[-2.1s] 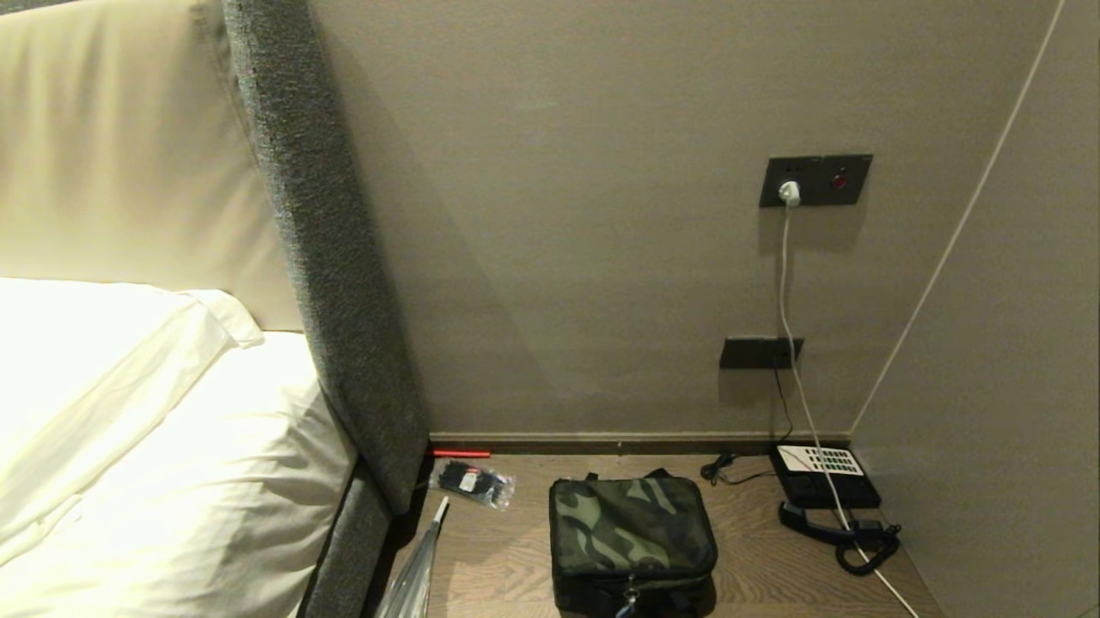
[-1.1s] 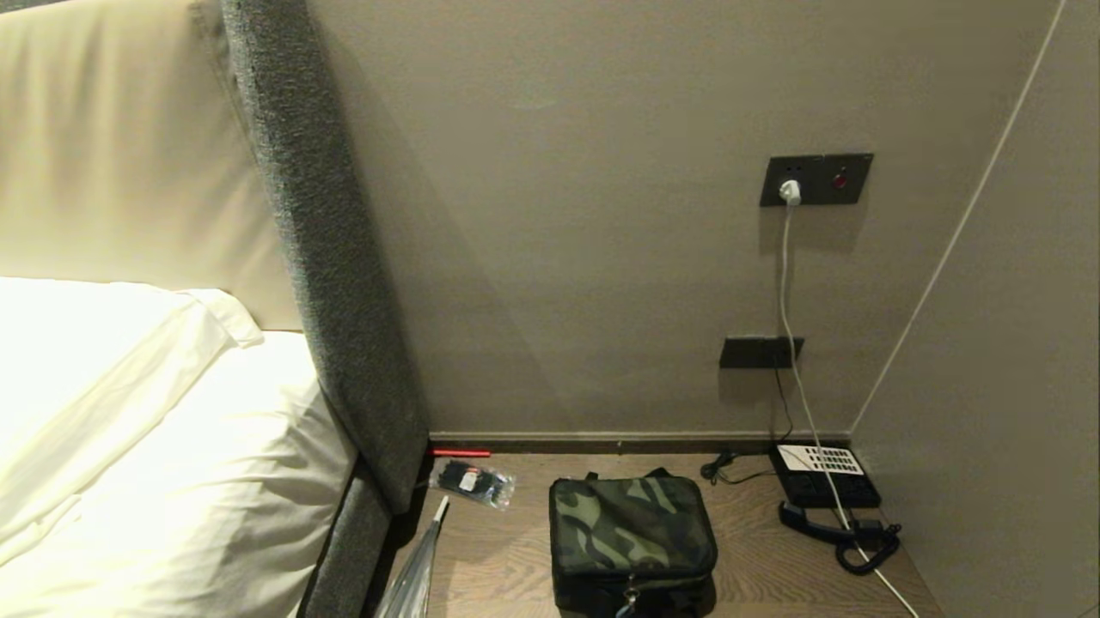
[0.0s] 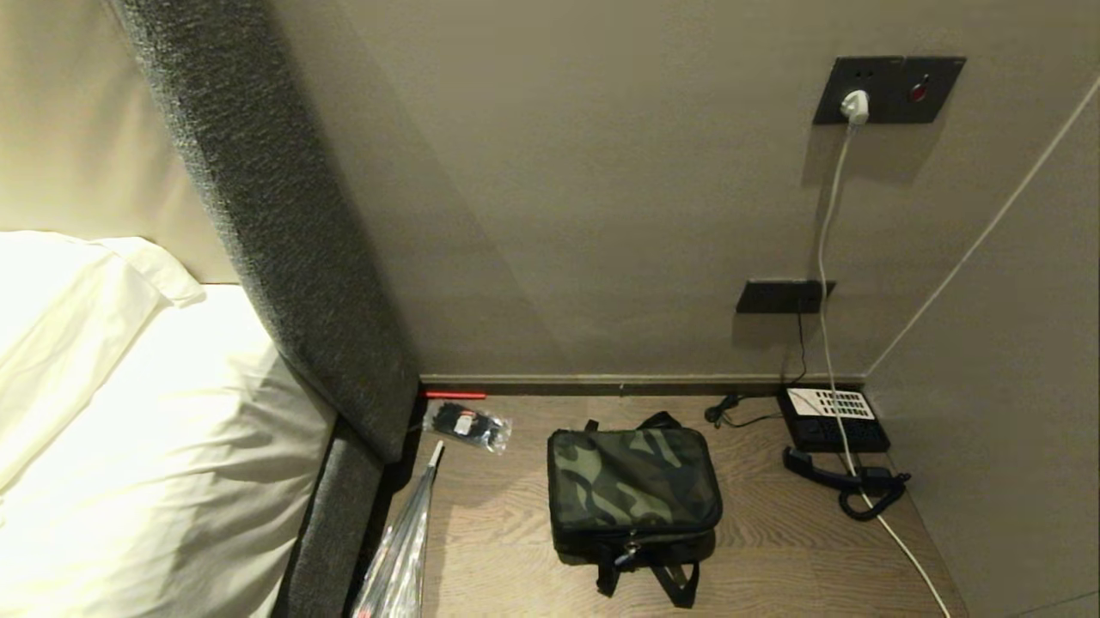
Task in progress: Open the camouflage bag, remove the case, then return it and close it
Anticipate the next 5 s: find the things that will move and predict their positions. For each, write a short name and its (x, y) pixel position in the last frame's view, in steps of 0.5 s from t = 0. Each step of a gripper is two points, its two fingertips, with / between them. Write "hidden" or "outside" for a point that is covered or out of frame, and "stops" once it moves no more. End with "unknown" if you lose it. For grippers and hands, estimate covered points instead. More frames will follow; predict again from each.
camouflage bag: (634, 496) (636, 472) (639, 449) (641, 427) (645, 404) (650, 385) (657, 368) (662, 358) stops

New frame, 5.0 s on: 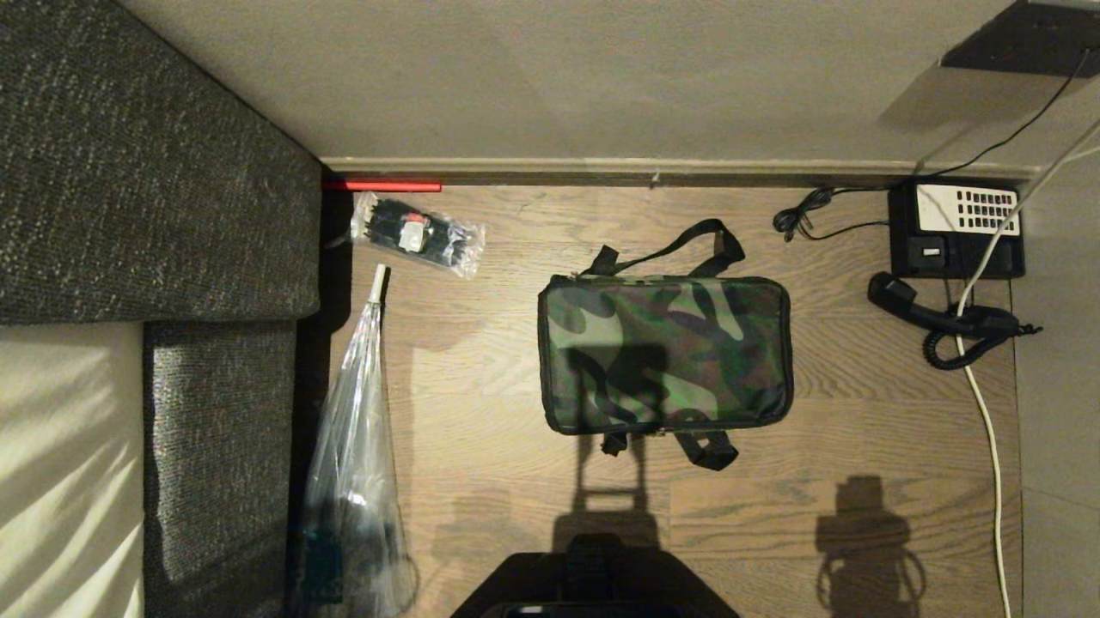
robot's right gripper: outside outside outside outside outside outside (1024, 556)/(1026, 555) (798, 463)/(800, 463) (707, 469)/(709, 469) (653, 463)/(692, 463) (625, 450)/(684, 447)

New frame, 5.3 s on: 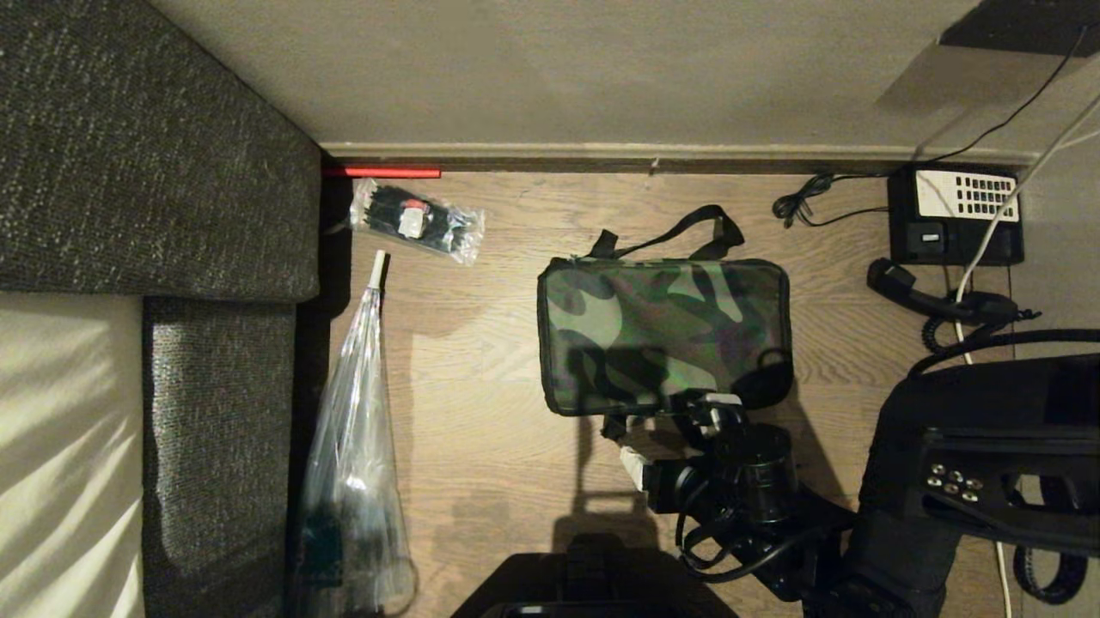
robot's right gripper: (627, 459)/(690, 455) (627, 434)/(693, 431) (629, 426)/(694, 427) (634, 424)/(699, 425) (637, 423)/(702, 425) (657, 423)/(683, 425) (670, 424)/(672, 424) (687, 429)/(689, 429) (684, 423)/(693, 423) (650, 433)/(694, 432) (630, 440)/(687, 435)

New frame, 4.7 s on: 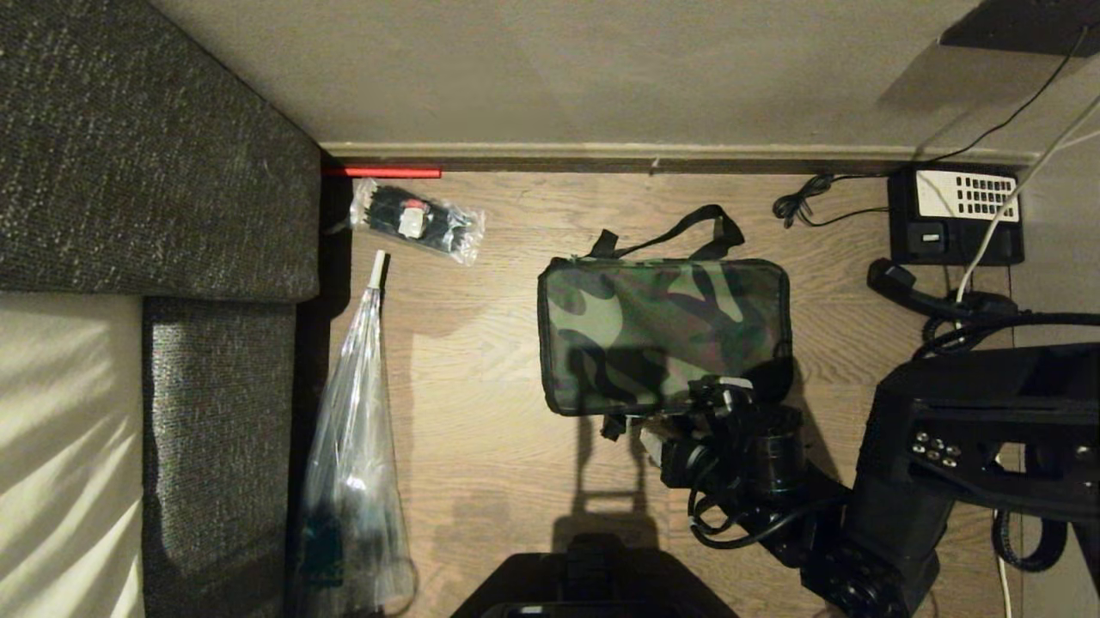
robot's right gripper: (646, 439)/(697, 438) (622, 433)/(681, 427) (629, 421)/(691, 414) (655, 412)/(683, 410) (667, 413)/(669, 413) (680, 426)/(682, 426) (699, 439)/(700, 439) (722, 452)/(723, 452) (746, 444)/(748, 444) (775, 434)/(777, 433) (794, 418)/(796, 418)

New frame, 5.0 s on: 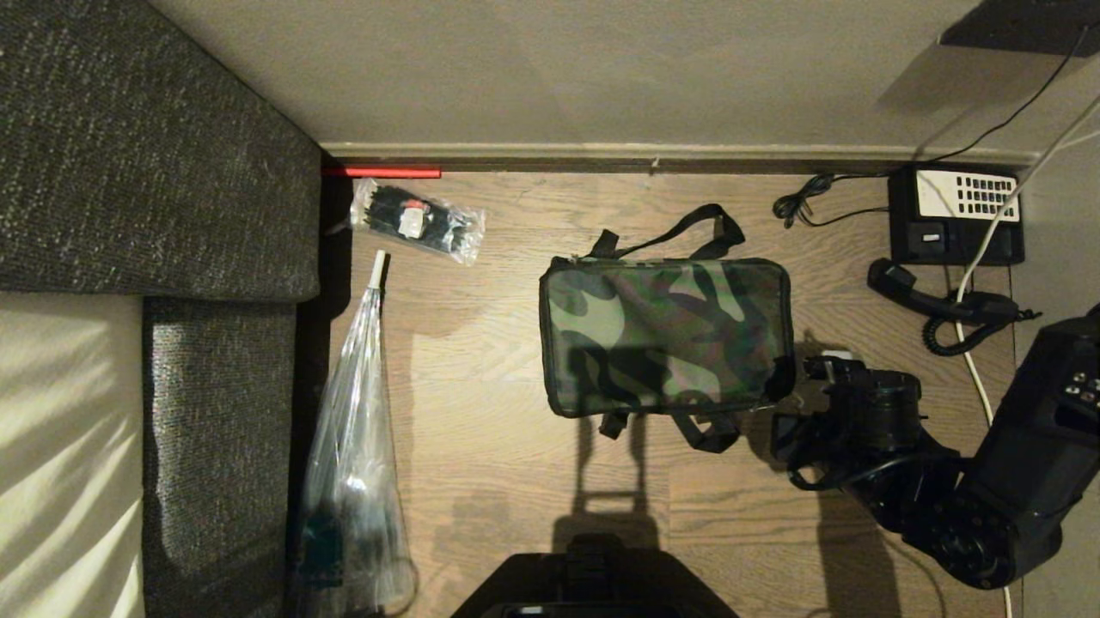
robot's right gripper: (794, 418)/(796, 418) (810, 419)/(812, 419) (823, 413)/(825, 413) (830, 410)/(832, 410) (827, 399)/(829, 400) (831, 389)/(832, 389) (833, 379)/(835, 379) (832, 371)/(834, 371) (832, 360)/(834, 360) (837, 356)/(838, 357) (834, 342)/(836, 342)

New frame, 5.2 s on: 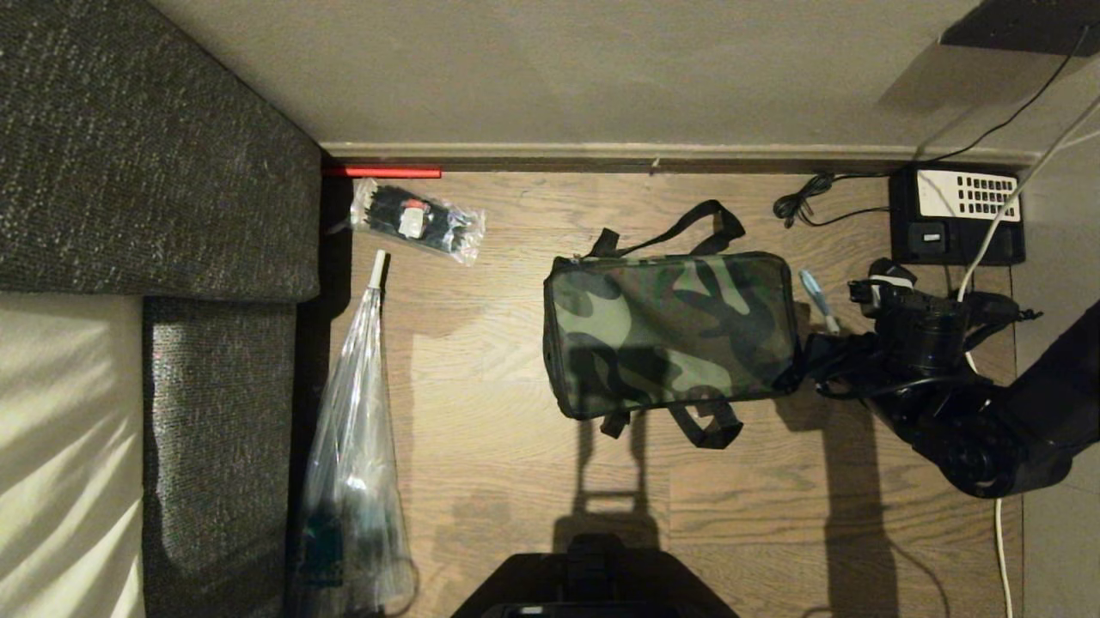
robot's right gripper: (829, 337)/(831, 337) (821, 329)/(822, 329) (810, 313)/(812, 313) (809, 301)/(810, 301) (803, 297)/(805, 297) (809, 288)/(811, 288) (812, 278)/(814, 278) (810, 263)/(811, 263) (807, 256)/(809, 256) (806, 243)/(808, 243) (803, 232)/(805, 232)

